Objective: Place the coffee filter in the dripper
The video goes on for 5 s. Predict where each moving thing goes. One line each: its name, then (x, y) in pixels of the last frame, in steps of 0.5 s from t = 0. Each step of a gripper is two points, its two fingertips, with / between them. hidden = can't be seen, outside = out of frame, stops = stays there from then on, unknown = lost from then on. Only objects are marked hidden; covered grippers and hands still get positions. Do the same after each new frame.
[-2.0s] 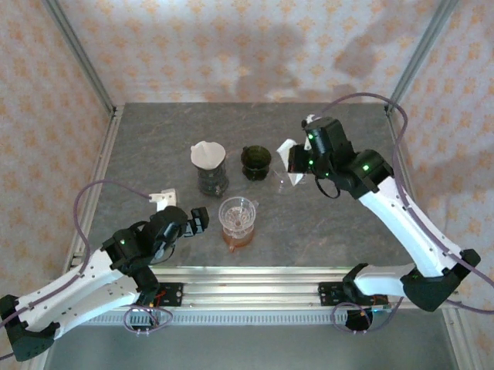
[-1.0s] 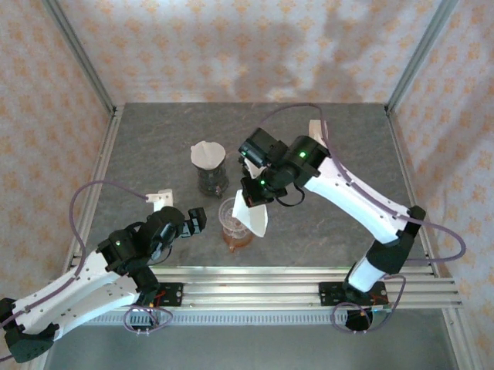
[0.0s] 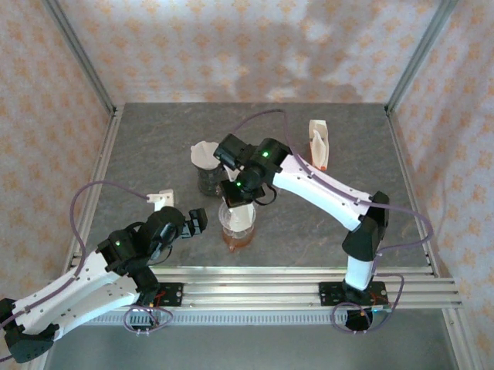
robot's left gripper: (173, 215)/(201, 212) (178, 215)/(206, 213) (210, 197)/(228, 197) (219, 201)/(228, 201) (224, 204)/(224, 204) (223, 206)/(224, 206) (223, 209)/(223, 209) (216, 207)/(226, 208) (211, 206)/(226, 207) (215, 209)/(221, 210) (214, 210)/(221, 210)
robot's right gripper: (232, 204)/(233, 204) (227, 203)/(240, 199) (255, 200)/(269, 197) (259, 199)/(273, 196) (260, 199)/(272, 197) (249, 205)/(260, 202) (252, 206)/(252, 206) (252, 207)/(252, 207) (252, 207)/(252, 207) (252, 207)/(253, 207) (250, 204)/(255, 202)

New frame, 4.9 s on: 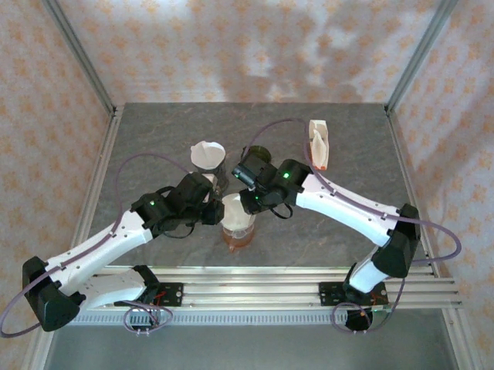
robot's right gripper: (249, 204)/(256, 201) (252, 203)/(252, 203) (249, 205)/(255, 203) (251, 206)/(252, 206) (253, 209)/(253, 209) (247, 208)/(262, 203) (246, 208)/(264, 202) (252, 208)/(268, 203) (238, 210)/(259, 204) (238, 213)/(259, 206) (241, 218)/(260, 211)

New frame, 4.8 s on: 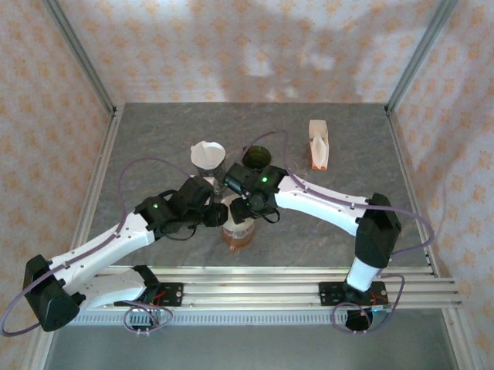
robot's left gripper: (213, 212)/(225, 213) (213, 212)/(225, 213) (213, 212)/(225, 213) (213, 212)/(225, 213) (213, 212)/(225, 213) (214, 212)/(225, 213) (214, 212)/(226, 212) (215, 211)/(228, 211) (218, 214)/(223, 214) (216, 214)/(224, 214) (212, 202)/(230, 202)
robot's right gripper: (240, 216)/(260, 209) (242, 219)/(261, 212) (242, 219)/(262, 212) (242, 217)/(262, 210) (247, 211)/(267, 205) (251, 212)/(270, 206) (254, 210)/(268, 207) stops

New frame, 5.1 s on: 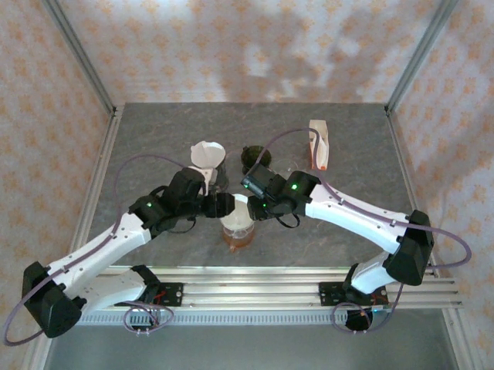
robot's left gripper: (216, 201)/(233, 201) (221, 199)/(229, 199) (222, 199)/(227, 199) (216, 197)/(228, 197) (209, 207)/(224, 207) (217, 215)/(226, 215) (218, 215)/(224, 216) (217, 215)/(226, 215) (208, 207)/(227, 208) (185, 199)/(210, 198) (175, 205)/(201, 201)
robot's right gripper: (255, 210)/(265, 207) (255, 210)/(265, 208) (254, 210)/(264, 208) (255, 210)/(264, 208) (254, 210)/(264, 208) (254, 210)/(264, 208) (254, 210)/(264, 208) (251, 209)/(271, 204) (258, 198)/(280, 194) (274, 216)/(291, 213) (261, 241)/(266, 241)

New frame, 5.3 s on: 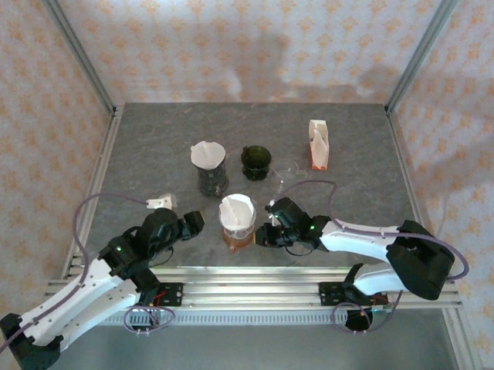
white paper coffee filter: (236, 212) (236, 212) (237, 212) (231, 204) (225, 194) (222, 187) stops
clear dripper on amber carafe: (238, 223) (238, 223) (238, 223) (232, 215) (226, 207) (224, 200) stops
robot's left gripper: (183, 221)/(200, 216) (211, 240)/(215, 238) (223, 235)/(223, 235) (221, 230)/(221, 230) (214, 222)/(214, 222) (212, 218)/(212, 217) (211, 216)/(211, 216) (201, 221)/(205, 218) (182, 219)/(200, 205) (180, 221)/(199, 208) (179, 224)/(198, 210)
robot's right gripper: (256, 239)/(259, 239) (256, 240)/(258, 241) (252, 242)/(255, 243) (248, 236)/(250, 237) (241, 224)/(242, 225) (238, 218)/(240, 218) (238, 216)/(240, 216) (245, 216)/(253, 218) (276, 186)/(291, 190) (294, 160)/(305, 162) (291, 161)/(302, 162)

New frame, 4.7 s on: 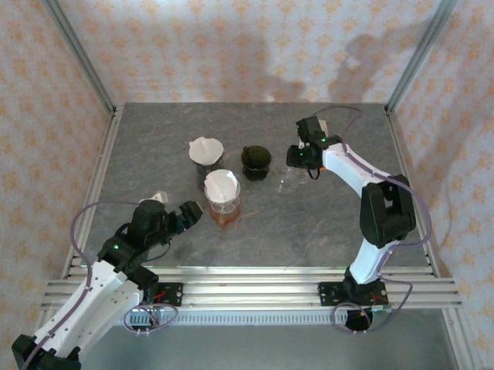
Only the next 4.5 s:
clear glass pitcher: (286, 177) (285, 177) (284, 179) (282, 203) (269, 228) (264, 234) stops
robot's right gripper: (292, 160)/(303, 161) (292, 163)/(300, 163) (294, 168)/(294, 168) (292, 191)/(292, 191) (278, 217)/(278, 217) (272, 223)/(275, 222) (268, 217)/(282, 214) (271, 165)/(286, 167) (266, 158)/(277, 159) (268, 160)/(268, 160)

